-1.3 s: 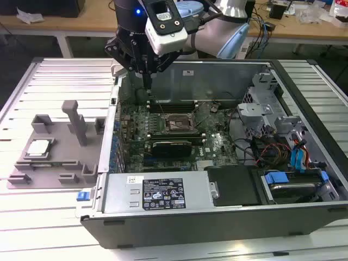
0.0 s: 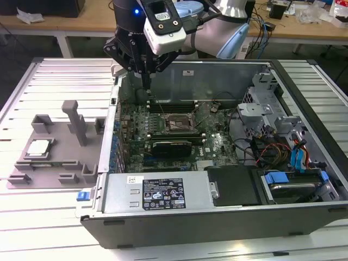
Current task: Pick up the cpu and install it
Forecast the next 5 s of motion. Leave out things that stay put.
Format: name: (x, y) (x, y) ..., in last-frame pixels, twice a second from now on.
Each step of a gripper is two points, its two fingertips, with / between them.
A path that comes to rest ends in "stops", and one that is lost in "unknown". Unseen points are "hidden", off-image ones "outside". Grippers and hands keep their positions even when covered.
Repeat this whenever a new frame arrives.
gripper: (148, 89)/(147, 89) (146, 89)/(146, 89) (143, 89)/(143, 89) (141, 89)/(140, 89) (138, 89)/(137, 89) (131, 89)/(131, 89) (122, 89)/(122, 89) (112, 89)/(112, 89) (100, 89)/(100, 89) (94, 89)/(93, 89) (85, 90)/(84, 90)

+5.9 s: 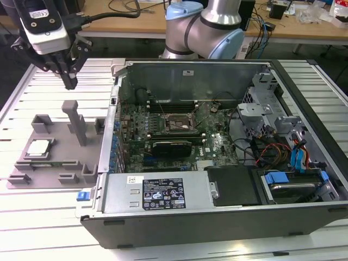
gripper: (75, 90)/(75, 90) (71, 90)/(70, 90) (62, 90)/(61, 90) (51, 94)/(51, 94) (45, 98)/(45, 98) (42, 103)/(42, 103) (39, 107)/(39, 107) (36, 112)/(36, 112) (34, 115)/(34, 115) stops

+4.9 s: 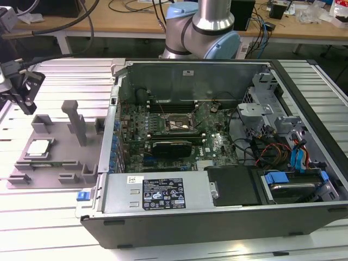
gripper: (34, 115)/(34, 115) (34, 115)/(34, 115) (33, 118)/(33, 118) (33, 120)/(33, 120) (34, 123)/(33, 123) (35, 129)/(35, 129) (35, 133)/(34, 133) (35, 137)/(34, 137) (35, 141)/(35, 141) (37, 146)/(37, 146) (39, 146)/(36, 146)

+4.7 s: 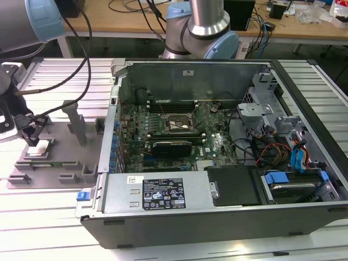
gripper: (38, 146)/(37, 146) (42, 146)/(34, 146) (48, 146)/(26, 145) (50, 148)/(28, 148) (53, 150)/(31, 150) (52, 151)/(30, 151) (52, 151)/(30, 151) (52, 151)/(31, 151) (52, 151)/(30, 151) stops

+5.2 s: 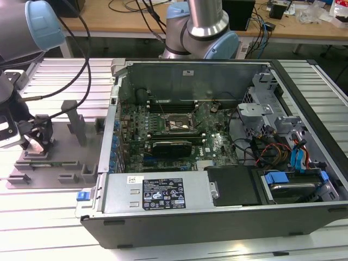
square silver CPU: (36, 146) (33, 142) (30, 137) (27, 133) (25, 131) (22, 127) (18, 122) (13, 115) (7, 108) hidden hidden
gripper: (49, 149)/(31, 149) (47, 146)/(29, 146) (44, 142)/(26, 142) (40, 136)/(21, 136) (40, 135)/(21, 135) (37, 131)/(17, 131) (34, 126)/(14, 126) (30, 120)/(9, 120) (27, 115)/(5, 114) (21, 105)/outside (14, 94)/outside

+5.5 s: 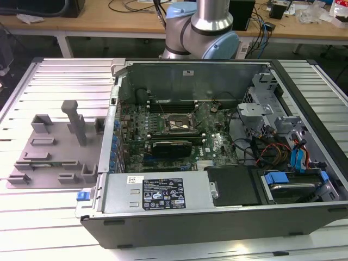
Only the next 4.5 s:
square silver CPU: hidden hidden (12, 82) (18, 82) (26, 82) (35, 82) (45, 82) (55, 82) (64, 82) (71, 82)
gripper: (10, 88)/outside (23, 88)/outside (32, 88)/(8, 88) (40, 88)/(16, 88) (47, 88)/(24, 88) (57, 88)/(33, 87) (67, 87)/(43, 87) (75, 87)/(52, 87) (81, 87)/(58, 87) (87, 87)/(64, 87)

